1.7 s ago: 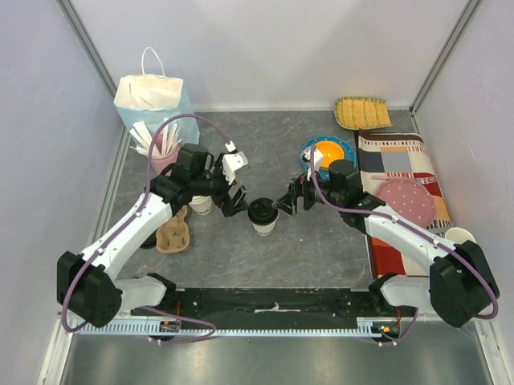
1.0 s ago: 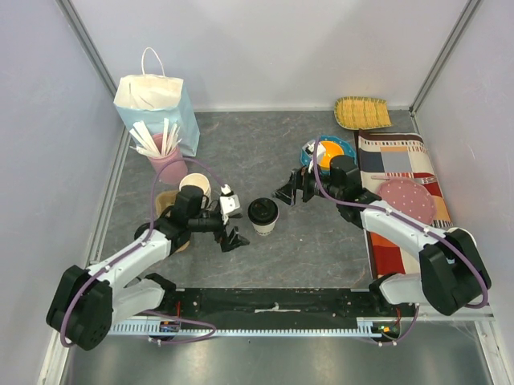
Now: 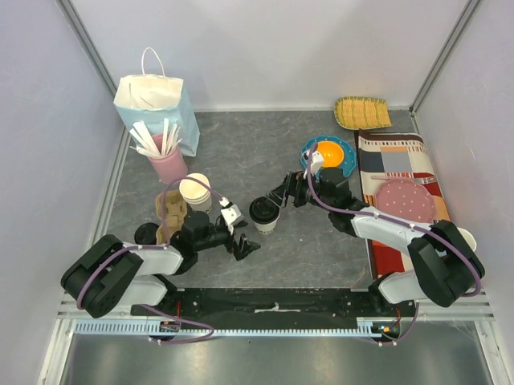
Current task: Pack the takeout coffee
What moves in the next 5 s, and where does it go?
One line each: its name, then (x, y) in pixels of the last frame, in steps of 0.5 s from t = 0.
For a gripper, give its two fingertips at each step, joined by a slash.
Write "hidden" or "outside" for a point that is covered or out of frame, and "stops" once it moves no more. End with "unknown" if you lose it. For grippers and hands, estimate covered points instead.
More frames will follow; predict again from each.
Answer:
robot's left gripper: (249, 224)/(260, 245) (256, 219)/(268, 240) (255, 220)/(270, 240) (255, 222)/(270, 242) (255, 222)/(269, 242) (254, 218)/(269, 237) (257, 218)/(272, 236) (259, 215)/(273, 233) (259, 216)/(272, 232) stops
robot's right gripper: (267, 195)/(283, 190) (266, 191)/(283, 188) (266, 194)/(284, 195) (273, 194)/(290, 203) (295, 184)/(304, 191) (285, 208)/(285, 208) (274, 213)/(274, 213) (271, 218)/(271, 218) (273, 216)/(273, 216) (280, 215)/(282, 215) (270, 181)/(289, 182)

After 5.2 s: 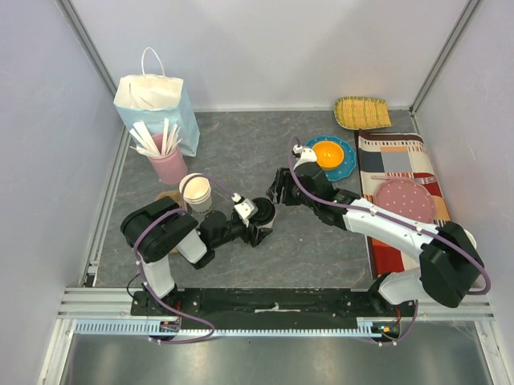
robot's right gripper: (268, 191)/(284, 191) (272, 200)/(282, 199) (265, 195)/(283, 192) (266, 201)/(274, 200) (266, 202)/(279, 200) (268, 200)/(273, 200) (266, 201)/(271, 200) (263, 203)/(278, 199) (259, 199)/(265, 196) (259, 205)/(259, 205) (256, 200)/(256, 200)

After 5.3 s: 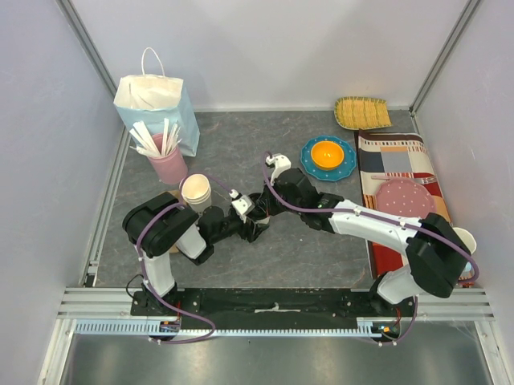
white coffee cup with black lid: (258, 212) (258, 212) (263, 214) (265, 214) (266, 214) (266, 214) (266, 215) (269, 214) (273, 214) stops
robot's left gripper: (257, 211)/(269, 225) (255, 205)/(270, 223) (253, 204)/(266, 226) (252, 202)/(265, 225) (248, 192)/(261, 216) (263, 192)/(263, 192) (259, 201)/(259, 201) (260, 208)/(260, 208) (266, 199)/(266, 199) (267, 200)/(267, 200) (274, 199)/(274, 199)
robot's right gripper: (258, 203)/(258, 203) (258, 202)/(258, 202) (258, 200)/(258, 200) (260, 202)/(260, 202) (260, 204)/(260, 204) (260, 204)/(260, 204) (262, 205)/(262, 205) (265, 204)/(265, 204) (267, 206)/(267, 206) (271, 205)/(271, 205) (281, 192)/(281, 192)

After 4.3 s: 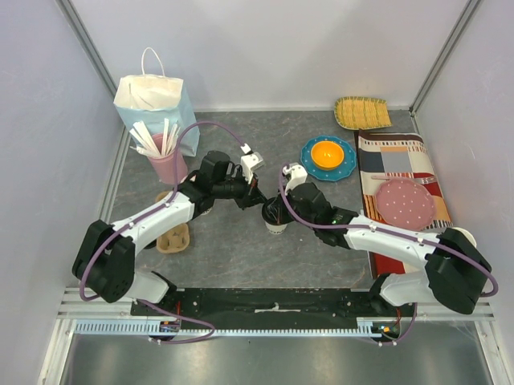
robot's left gripper: (267, 200)/(267, 200) (268, 199)/(268, 199) (277, 204)/(277, 204) (277, 202)/(277, 202) (272, 191)/(272, 191) (257, 171)/(257, 171) (209, 151)/(224, 166) (150, 160)/(173, 167) (96, 114)/(115, 109) (98, 101)/(114, 95) (108, 91)/(122, 87)
robot's right gripper: (270, 207)/(270, 207) (277, 202)/(277, 202) (285, 203)/(285, 203) (285, 203)/(285, 203) (283, 203)/(283, 203) (279, 195)/(279, 195) (266, 186)/(289, 174) (269, 168)/(293, 159) (265, 168)/(288, 158) (259, 167)/(280, 157) (254, 174)/(274, 163)

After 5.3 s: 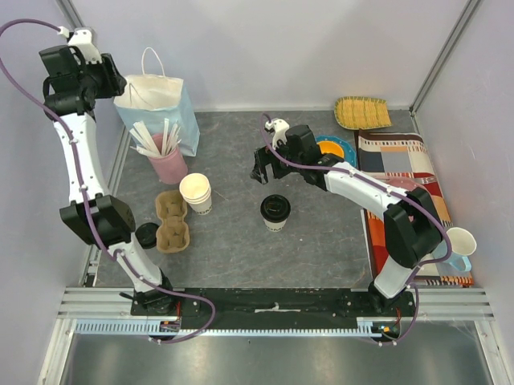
light blue paper bag: (157, 115) (157, 115) (158, 114) (171, 110) (204, 114) (236, 133) (242, 142) (243, 144) (247, 141) (267, 122) (292, 100)
robot's left gripper: (110, 82)/(125, 81) (120, 89)/(132, 91) (138, 98)/(142, 98) (157, 78)/(157, 78) (196, 69)/(196, 69) (233, 83)/(233, 83) (242, 93)/(242, 93) (242, 92)/(242, 92) (242, 92)/(242, 92) (219, 93)/(240, 104) (211, 101)/(232, 116)
robot's right gripper: (253, 175)/(272, 165) (251, 178)/(269, 167) (249, 178)/(268, 167) (251, 176)/(270, 166) (272, 154)/(294, 148) (292, 134)/(316, 132) (282, 116)/(301, 118) (269, 130)/(286, 131) (280, 136)/(281, 136) (289, 109)/(289, 109) (315, 90)/(315, 90)

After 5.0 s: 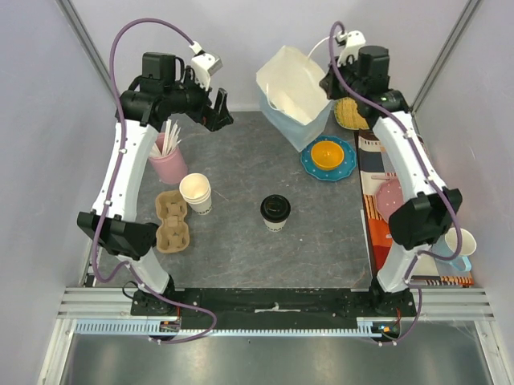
white coffee cup with black lid: (275, 213) (275, 213) (275, 213) (275, 213) (275, 213) (275, 213) (270, 208) (259, 198) (246, 186) (252, 187) (253, 187)
light blue paper bag: (295, 98) (341, 84) (362, 86) (374, 97) (375, 100) (373, 102) (373, 102) (373, 102) (373, 103) (370, 114) (376, 134)
robot's left gripper: (213, 104)/(233, 120) (255, 158)/(263, 182) (291, 206)/(291, 216) (296, 231)/(296, 231) (297, 242)/(297, 242) (292, 229)/(292, 229) (288, 223)/(288, 223) (278, 209)/(278, 209) (267, 192)/(267, 192) (276, 199)/(276, 199) (286, 218)/(286, 218)
robot's right gripper: (321, 84)/(321, 84) (367, 72)/(367, 72) (405, 85)/(405, 85) (412, 96)/(412, 96) (413, 99)/(413, 99) (412, 103)/(412, 103) (412, 103)/(412, 103) (412, 103)/(412, 103) (411, 104)/(411, 104) (407, 112)/(407, 112) (413, 131)/(413, 131)

